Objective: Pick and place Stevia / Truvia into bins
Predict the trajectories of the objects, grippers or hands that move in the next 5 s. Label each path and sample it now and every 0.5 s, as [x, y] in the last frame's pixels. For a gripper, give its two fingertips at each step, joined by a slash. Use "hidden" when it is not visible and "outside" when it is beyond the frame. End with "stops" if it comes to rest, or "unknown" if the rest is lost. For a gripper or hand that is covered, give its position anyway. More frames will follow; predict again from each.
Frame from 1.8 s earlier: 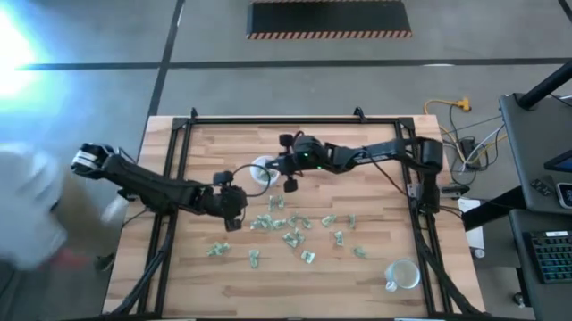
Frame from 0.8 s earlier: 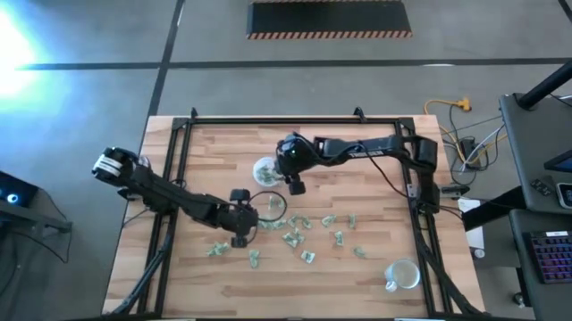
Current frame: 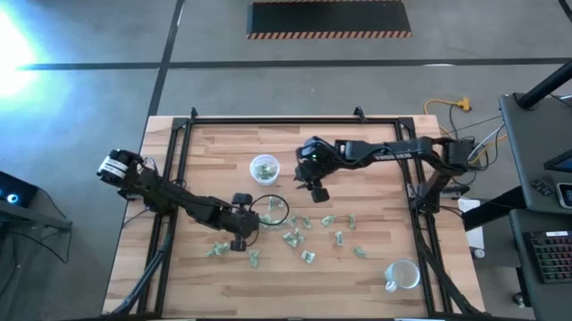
green sweetener packet: hidden [258, 221] [255, 180] [265, 169] stops
green sweetener packet: [306, 222] [306, 222] [306, 222] [306, 222] [306, 222] [306, 222] [306, 222] [306, 222] [306, 222] [305, 221] [293, 205]
robot's left gripper: [256, 223]/[256, 226] [256, 219]/[256, 219] [252, 173]/[252, 173] [258, 165]/[258, 166] [258, 163]/[260, 170] [258, 164]/[261, 172] [256, 166]/[259, 174] [252, 166]/[254, 173] stops
robot's right gripper: [297, 188]/[295, 182] [315, 191]/[314, 185] [320, 190]/[319, 184] [320, 190]/[319, 185] [326, 200]/[324, 196] [313, 209]/[311, 205] [307, 217]/[305, 213] [307, 220]/[306, 217] [306, 219]/[305, 216] [304, 217]/[304, 217] [298, 205]/[298, 205]

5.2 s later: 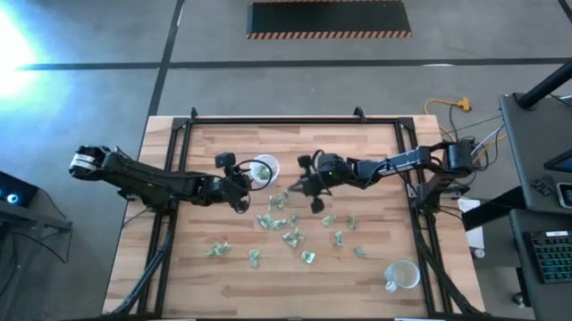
green sweetener packet: [286, 194] [271, 168] [265, 166] stops
robot's left gripper: [250, 170]/[252, 177] [248, 169]/[251, 177] [246, 170]/[248, 178] [248, 177]/[250, 184] [233, 208]/[234, 216] [226, 233]/[228, 240] [228, 244]/[229, 252] [227, 246]/[228, 251] [235, 245]/[235, 246] [263, 196]/[263, 197] [266, 164]/[266, 164]
robot's right gripper: [287, 188]/[287, 188] [274, 164]/[274, 164] [268, 161]/[268, 161] [276, 167]/[276, 161] [303, 193]/[301, 187] [324, 198]/[322, 194] stops

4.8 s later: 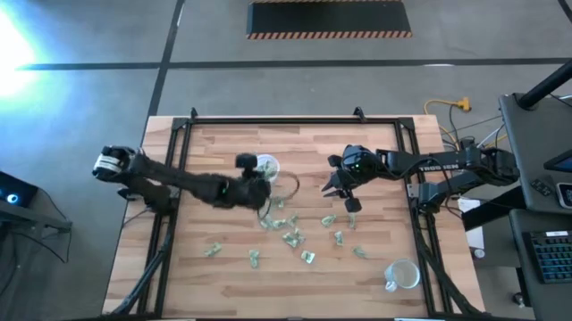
green sweetener packet: [328, 220] [328, 220] [328, 220] [328, 220] [328, 220] [328, 220] [328, 219] [317, 209] [291, 187] [270, 171] [264, 168]
robot's left gripper: [264, 171]/[264, 172] [265, 157]/[265, 157] [265, 156]/[265, 159] [263, 161]/[263, 169] [261, 174]/[261, 182] [252, 181]/[252, 189] [250, 183]/[251, 192] [251, 186]/[251, 194] [247, 183]/[248, 192] stops
robot's right gripper: [323, 196]/[322, 192] [323, 196]/[322, 192] [323, 196]/[322, 192] [331, 205]/[329, 202] [333, 216]/[332, 212] [331, 220]/[329, 215] [331, 219]/[330, 216] [322, 213]/[322, 213] [290, 183]/[290, 183] [270, 171]/[270, 171] [267, 169]/[267, 169]

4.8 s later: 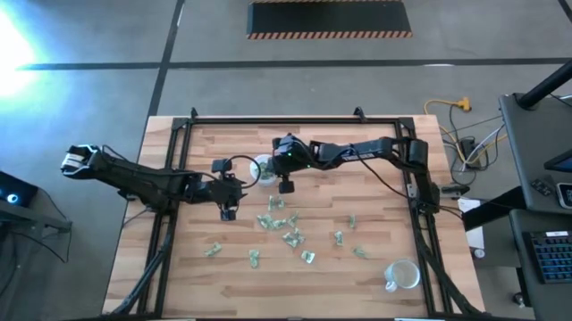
green sweetener packet: [263, 221] [263, 221] [263, 221] [263, 221] [263, 221] [262, 217] [261, 207] [259, 197] [262, 181] [265, 164] [268, 166]
green sweetener packet: [269, 222] [269, 222] [269, 222] [269, 222] [269, 222] [270, 220] [272, 215] [274, 211] stops
robot's left gripper: [246, 183]/[246, 192] [246, 183]/[247, 192] [247, 189]/[248, 197] [255, 205]/[254, 213] [260, 213]/[259, 221] [261, 216]/[260, 223] [260, 219]/[260, 219] [257, 199]/[257, 200] [257, 172]/[257, 172] [261, 160]/[261, 161] [264, 163]/[264, 164]
robot's right gripper: [266, 170]/[266, 170] [267, 170]/[267, 166] [283, 179]/[281, 172] [316, 197]/[314, 191] [331, 197]/[330, 191] stops

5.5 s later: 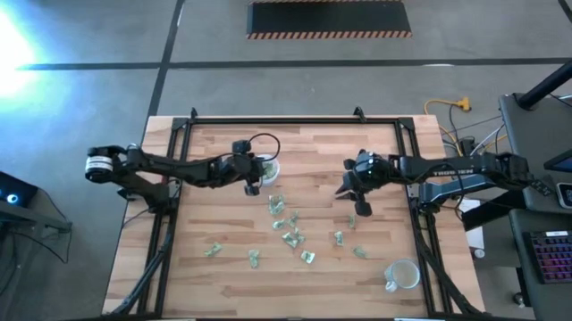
green sweetener packet: [351, 221] [351, 221] [351, 222] [351, 222] [351, 223] [352, 223] [352, 223] [351, 220] [349, 216] [347, 212] [347, 206]
robot's left gripper: [264, 159]/[265, 166] [262, 163]/[263, 171] [262, 168]/[263, 176] stops
robot's right gripper: [337, 199]/[336, 196] [351, 216]/[350, 213] [350, 217]/[349, 213] [350, 218]/[349, 211] [348, 220]/[348, 213] [352, 226]/[350, 219] [352, 227]/[350, 220] [350, 222]/[350, 217] [348, 209]/[349, 205] [347, 217]/[346, 212] [348, 213]/[347, 206]

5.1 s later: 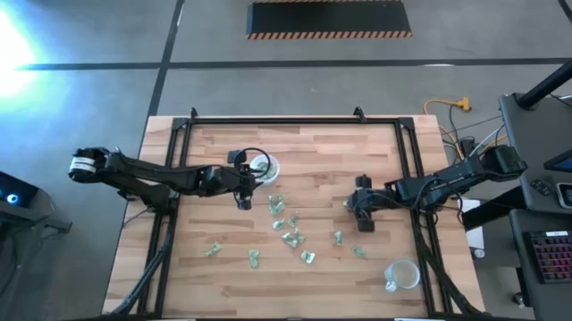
green sweetener packet: [347, 204] [346, 204] [343, 204] [341, 202] [321, 184] [300, 165] [277, 166] [264, 167] stops
robot's left gripper: [261, 172]/[263, 180] [261, 172]/[263, 180] [261, 172]/[263, 180] [261, 172]/[263, 180] [260, 169]/[262, 178] [245, 160]/[248, 169] [236, 163]/[239, 171] [236, 163]/[239, 171] [238, 169]/[240, 177] [225, 197]/[227, 204] [213, 223]/[216, 230]
robot's right gripper: [347, 211]/[347, 204] [347, 208]/[347, 204] [345, 206]/[345, 203] [341, 202]/[341, 202] [320, 183]/[320, 183] [299, 167]/[299, 167] [272, 162]/[272, 162] [267, 166]/[267, 166] [271, 173]/[270, 166] [305, 196]/[302, 190] [326, 194]/[324, 189]

